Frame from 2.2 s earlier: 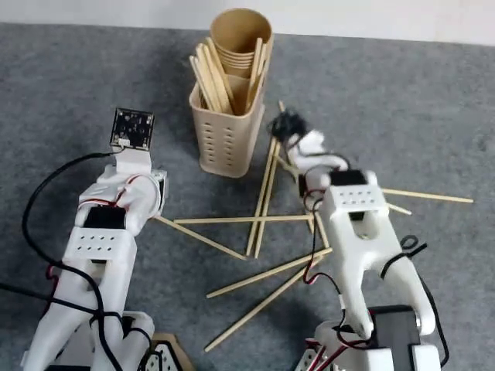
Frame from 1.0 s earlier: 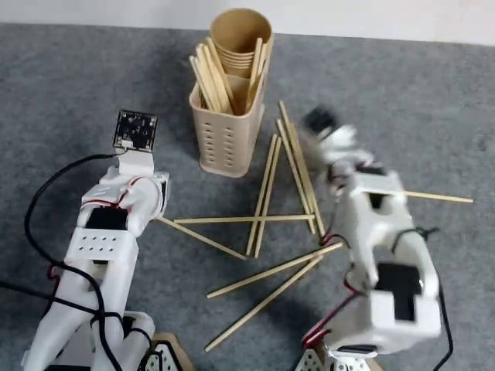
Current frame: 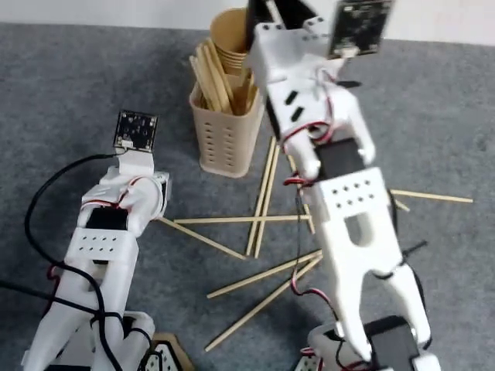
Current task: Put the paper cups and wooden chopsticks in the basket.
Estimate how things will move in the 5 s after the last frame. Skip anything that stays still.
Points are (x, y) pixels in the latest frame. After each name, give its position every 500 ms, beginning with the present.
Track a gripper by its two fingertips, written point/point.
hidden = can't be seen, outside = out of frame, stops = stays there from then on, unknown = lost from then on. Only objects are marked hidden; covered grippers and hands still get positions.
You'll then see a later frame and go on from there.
wooden chopstick 1: (265, 31) (246, 55) (227, 79) (220, 88) stops
wooden chopstick 3: (244, 220) (244, 220) (244, 220) (244, 220) (244, 220) (251, 216) (256, 205) (267, 110) (229, 60) (200, 22) (206, 37)
wooden chopstick 4: (186, 231) (186, 231) (186, 231) (186, 231) (186, 231) (189, 215) (190, 207) (209, 117) (205, 76) (200, 43) (205, 50)
left gripper: (144, 207)/(150, 207) (132, 211)/(144, 219) (121, 215)/(137, 230) (141, 213)/(155, 238) (183, 208)/(188, 242) (207, 207)/(209, 222) (217, 202)/(217, 209) (220, 111)/(223, 119) (206, 70)/(212, 74) (195, 39)/(203, 41) (194, 49)/(210, 52)
right gripper: (255, 0)/(271, 0) (295, 76)/(307, 73) (334, 152)/(344, 147) (349, 201)/(358, 196) (347, 233)/(356, 229) (346, 246)/(355, 242) (346, 246)/(355, 242) (346, 246)/(355, 242) (344, 244)/(353, 241) stops

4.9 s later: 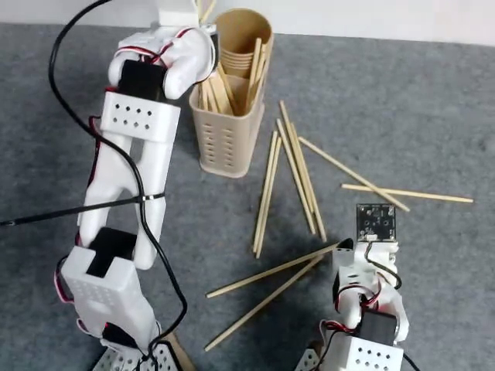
wooden chopstick 3: (203, 32) (215, 49) (223, 61) stops
wooden chopstick 4: (196, 45) (216, 69) (218, 91) stops
wooden chopstick 5: (297, 157) (297, 157) (297, 157) (297, 157) (297, 157) (296, 151) (293, 152) (292, 153) (292, 153) (292, 154) (333, 83)
wooden chopstick 6: (296, 176) (296, 176) (296, 176) (296, 176) (296, 176) (296, 176) (296, 176) (296, 176) (296, 176) (299, 175) (332, 104)
wooden chopstick 7: (308, 182) (308, 182) (308, 182) (308, 182) (308, 182) (309, 182) (318, 190) (325, 195) (328, 193) (332, 192) (337, 190)
left gripper: (195, 46)/(203, 48) (171, 73)/(195, 76) (133, 107)/(159, 110) (91, 169)/(110, 169) (124, 207)/(136, 207) stops
right gripper: (343, 243)/(351, 240) (343, 241)/(351, 237) (343, 240)/(351, 236) (365, 218)/(381, 220) (308, 198)/(334, 181) (306, 193)/(329, 177) (316, 196)/(333, 184) (311, 192)/(328, 179) (291, 179)/(316, 164) (295, 174)/(306, 166) (329, 111)/(338, 110)

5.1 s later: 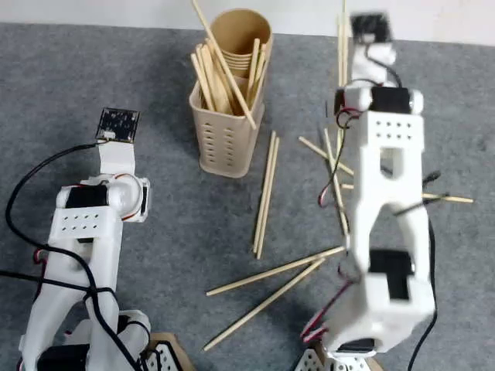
wooden chopstick 3: (223, 61) (224, 62) (224, 62) (225, 62) (226, 63) (226, 63) (226, 63) (226, 63) (226, 63) (226, 63) (242, 74)
wooden chopstick 5: (343, 66) (273, 55) (218, 56) (220, 88) stops
wooden chopstick 6: (340, 87) (271, 73) (216, 69) (218, 90) stops
wooden chopstick 8: (265, 192) (265, 192) (265, 192) (265, 192) (265, 192) (265, 192) (265, 192) (277, 179) (313, 69) (245, 50) (212, 77)
wooden chopstick 9: (268, 198) (268, 198) (268, 198) (268, 198) (268, 198) (268, 198) (268, 198) (277, 186) (311, 76) (245, 56) (210, 83)
right gripper: (337, 96)/(346, 96) (267, 75)/(278, 74) (211, 56)/(227, 51) (231, 100)/(260, 91) (258, 192)/(286, 186) (254, 214)/(281, 209) (253, 217)/(276, 212) (272, 203)/(282, 202) (303, 81)/(314, 82) (238, 59)/(251, 58) (225, 69)/(247, 64)

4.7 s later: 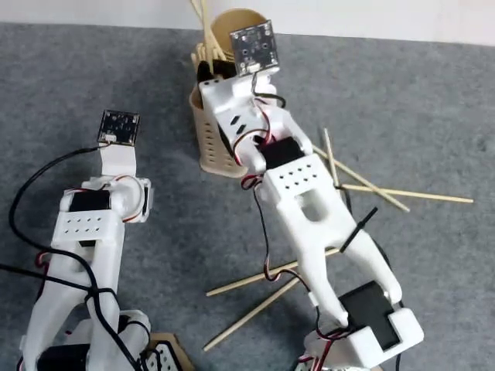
wooden chopstick 3: (226, 63) (252, 80) stops
wooden chopstick 8: (209, 53) (214, 93) stops
wooden chopstick 9: (210, 58) (210, 99) stops
wooden chopstick 10: (275, 271) (275, 271) (275, 271) (275, 271) (274, 270) (274, 265) (276, 256) (277, 259) (278, 262) (278, 265) (278, 268)
wooden chopstick 11: (265, 304) (265, 304) (265, 304) (265, 304) (263, 301) (257, 290) (256, 283) (256, 284) (256, 286) (256, 290) (256, 295)
right gripper: (203, 62)/(217, 60) (240, 74)/(267, 66) (350, 185)/(371, 175) (321, 254)/(336, 234) (293, 289)/(297, 258) (288, 283)/(291, 256) (288, 277)/(294, 249) (289, 277)/(294, 250) (289, 278)/(294, 252) (290, 284)/(294, 255) (291, 291)/(294, 260)

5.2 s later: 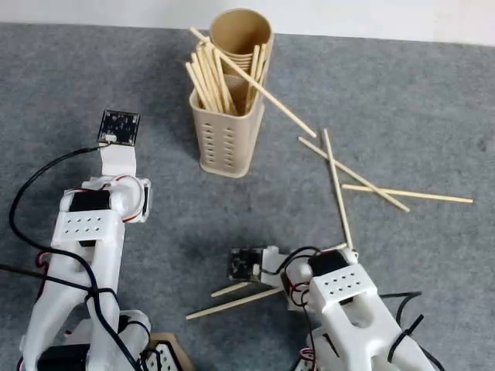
wooden chopstick 10: (278, 270) (277, 264) (275, 258) (276, 261) (277, 263) (277, 264) (277, 264) (277, 264) (277, 265) (276, 272) (303, 193)
wooden chopstick 11: (256, 297) (255, 293) (254, 289) (254, 291) (255, 294) (255, 294) (255, 294) (255, 294) (255, 291) (254, 277) (290, 179)
right gripper: (291, 294)/(294, 261) (289, 283)/(296, 245) (288, 272)/(299, 229) (288, 278)/(295, 240) (288, 283)/(292, 251) (286, 280)/(292, 239) (286, 277)/(290, 246) (285, 282)/(289, 246) (283, 286)/(288, 248) (282, 280)/(282, 270) (299, 198)/(307, 191)

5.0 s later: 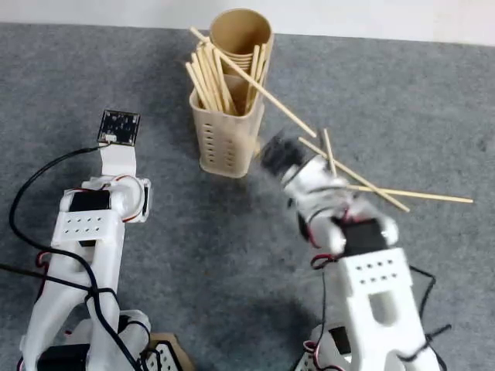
wooden chopstick 2: (354, 174) (354, 174) (354, 174) (354, 174) (354, 174) (353, 167) (349, 177) (342, 205) (338, 220) (339, 236) (340, 249)
wooden chopstick 3: (254, 82) (254, 82) (254, 82) (273, 106) (293, 131) (289, 130) (287, 131) (287, 133) (287, 134) stops
wooden chopstick 7: (338, 190) (338, 190) (338, 190) (338, 191) (339, 192) (339, 182) (344, 173) (353, 167) (353, 168) (353, 172) (353, 175)
wooden chopstick 10: (303, 193) (252, 51) (230, 48) (227, 67) (224, 87) (226, 83) (227, 82) (227, 83) stops
wooden chopstick 11: (290, 179) (248, 35) (225, 35) (223, 60) (221, 85) (223, 82) (224, 81) (224, 82) stops
wooden chopstick 12: (408, 193) (408, 193) (408, 193) (408, 193) (408, 193) (413, 186) (414, 185) (411, 188) (410, 189) (410, 192) (409, 195)
left gripper: (126, 209)/(138, 209) (126, 209)/(138, 209) (127, 209)/(139, 209) (127, 209)/(139, 209) (127, 209)/(139, 209) (127, 209)/(139, 209) (127, 209)/(139, 209) (127, 209)/(139, 209) (124, 217)/(136, 218) (116, 236)/(126, 240) (110, 250)/(119, 258)
right gripper: (299, 198)/(307, 191) (242, 43)/(260, 40) (218, 37)/(234, 34) (279, 119)/(300, 108) (340, 201)/(365, 182) (335, 190)/(360, 172) (338, 193)/(359, 175) (340, 207)/(355, 194) (333, 217)/(345, 207) (334, 233)/(343, 225) (334, 246)/(343, 239)

